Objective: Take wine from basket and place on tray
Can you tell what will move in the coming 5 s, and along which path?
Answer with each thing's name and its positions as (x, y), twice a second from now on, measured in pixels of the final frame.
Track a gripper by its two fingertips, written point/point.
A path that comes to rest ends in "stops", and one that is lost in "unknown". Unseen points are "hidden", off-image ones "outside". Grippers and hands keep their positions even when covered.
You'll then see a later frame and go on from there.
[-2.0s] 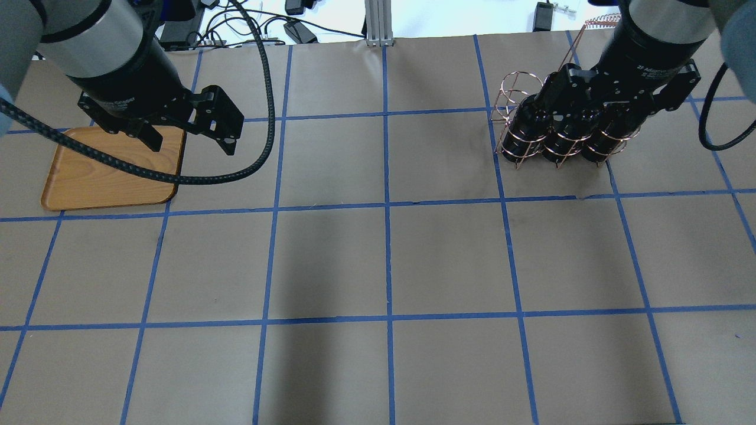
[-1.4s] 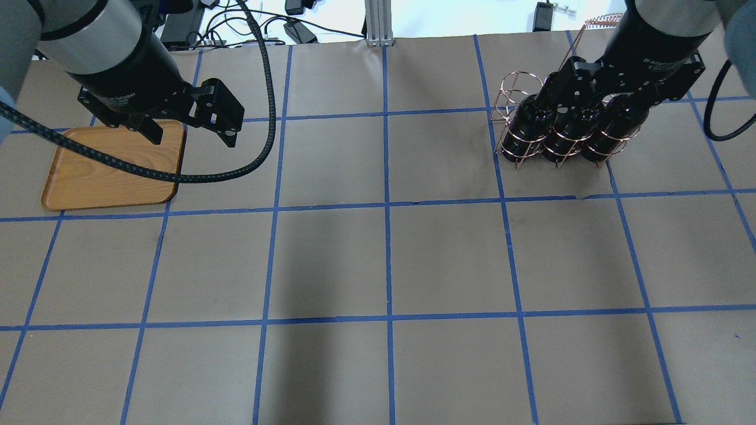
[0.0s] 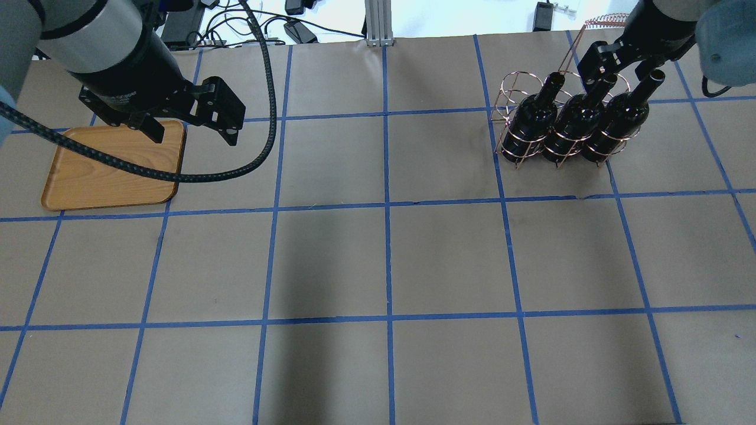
dark wine bottle: (576, 123) (576, 123) (576, 123) (576, 123) (576, 123) (576, 123) (577, 123) (580, 117) (589, 103) (599, 100) (583, 114)
robot's right gripper: (590, 85)/(640, 74) (600, 91)/(641, 81) (595, 87)/(635, 78) (591, 85)/(626, 79) (592, 85)/(619, 80) (590, 85)/(617, 81) (593, 87)/(611, 84) (598, 82)/(616, 78) (612, 54)/(632, 51) (628, 50)/(649, 46) (612, 67)/(634, 64)

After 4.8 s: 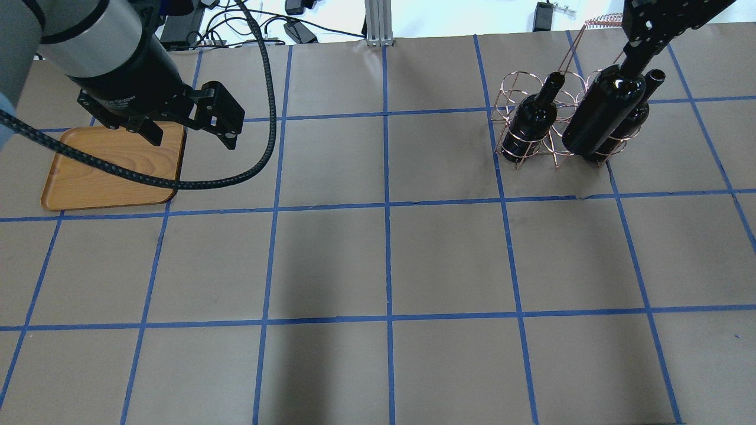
dark wine bottle: (606, 106) (540, 128) (474, 149) (408, 171) (349, 209) (317, 235) stops
robot's left gripper: (162, 139)/(230, 142) (157, 139)/(226, 141) (117, 139)/(188, 137) (70, 148)/(143, 145) (63, 151)/(136, 147) (58, 151)/(132, 147) (55, 153)/(129, 148) (56, 156)/(131, 151) (95, 167)/(168, 151) (183, 168)/(251, 152) (232, 176)/(292, 162)
robot's right gripper: (630, 60)/(652, 56) (545, 80)/(567, 78) (457, 102)/(479, 103) (378, 143)/(399, 145) (321, 184)/(340, 188) (311, 203)/(330, 207) (301, 201)/(334, 208) (304, 151)/(362, 166) (409, 100)/(470, 108) (480, 78)/(542, 80) (489, 94)/(551, 89)

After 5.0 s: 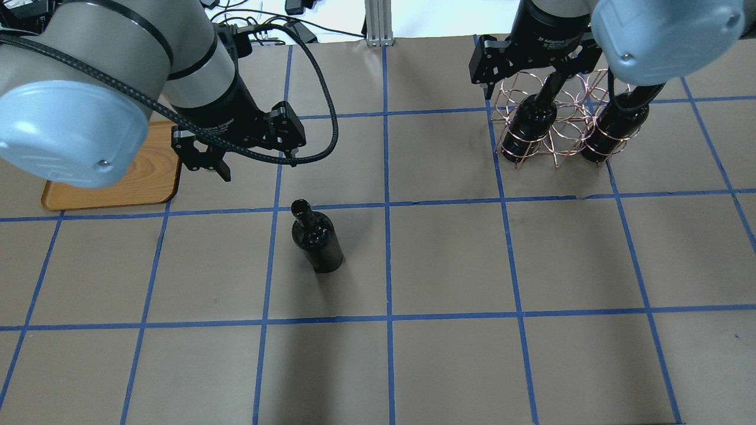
dark wine bottle: (317, 238) (317, 238) (317, 238) (317, 237) (317, 235) (297, 219) (245, 183) (212, 161) (127, 136) (98, 128) (91, 132)
robot's left gripper: (229, 174)/(289, 161) (265, 206)/(321, 194) (276, 218)/(329, 208) (281, 222)/(329, 213) (296, 224)/(315, 220) (289, 213)/(308, 210) (220, 168)/(239, 167) (144, 127)/(164, 125) (67, 109)/(85, 109) (45, 107)/(62, 105) (39, 113)/(55, 111)
robot's right gripper: (488, 93)/(551, 88) (490, 102)/(553, 97) (490, 106)/(552, 101) (490, 105)/(552, 100) (492, 104)/(555, 99) (493, 107)/(557, 102) (494, 112)/(557, 106) (496, 113)/(559, 107) (497, 112)/(561, 105) (502, 108)/(566, 101) (497, 110)/(561, 104)

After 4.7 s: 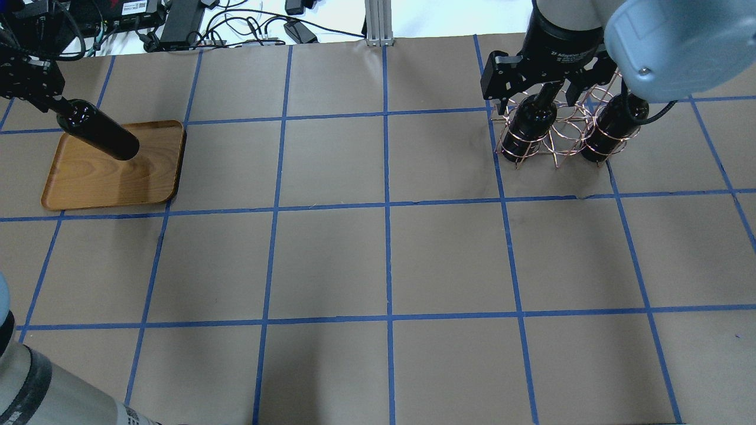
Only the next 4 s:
dark wine bottle: (94, 127) (89, 135) stops
robot's left gripper: (41, 109)/(58, 108) (38, 115)/(55, 113) (37, 122)/(54, 120) (29, 123)/(56, 121) (13, 111)/(60, 108) (88, 92)/(143, 97) (191, 103)/(250, 116) (187, 115)/(248, 125) (161, 113)/(225, 119)
robot's right gripper: (501, 108)/(566, 101) (488, 112)/(551, 107) (483, 122)/(546, 119) (481, 120)/(544, 117) (481, 119)/(544, 115) (483, 119)/(547, 115) (493, 132)/(559, 128) (505, 136)/(571, 131) (509, 137)/(574, 132)

